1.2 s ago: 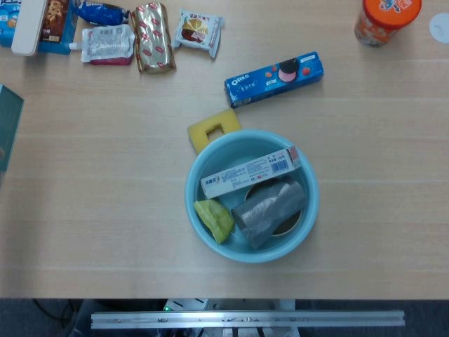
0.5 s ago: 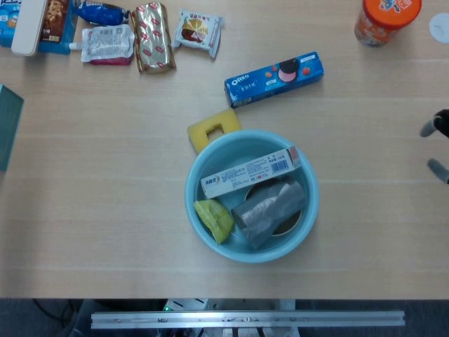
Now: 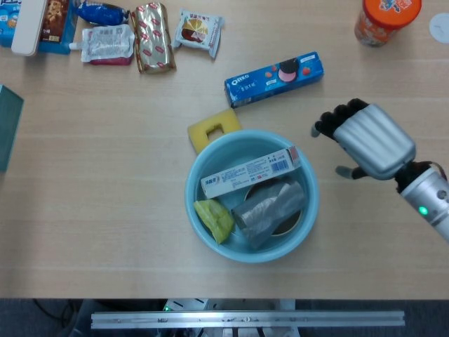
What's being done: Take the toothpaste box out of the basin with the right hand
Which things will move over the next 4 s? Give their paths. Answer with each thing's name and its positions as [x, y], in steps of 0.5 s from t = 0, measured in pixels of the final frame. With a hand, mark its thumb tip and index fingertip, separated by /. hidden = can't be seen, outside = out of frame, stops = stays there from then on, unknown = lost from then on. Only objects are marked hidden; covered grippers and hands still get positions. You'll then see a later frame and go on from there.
white toothpaste box: [251, 173] [251, 173] [251, 170] [257, 138] [297, 108] [317, 98] [303, 112] [305, 118] [303, 112]
yellow-green packet: [215, 220] [215, 220] [214, 218] [210, 211] stops
five-fingered robot hand: [338, 170]/[314, 133] [303, 174]/[280, 143] [287, 172]/[268, 146] [292, 143]/[276, 118] [334, 118]/[322, 91] [352, 110]/[342, 83] [338, 121]/[323, 83] [341, 126]/[319, 72] outside

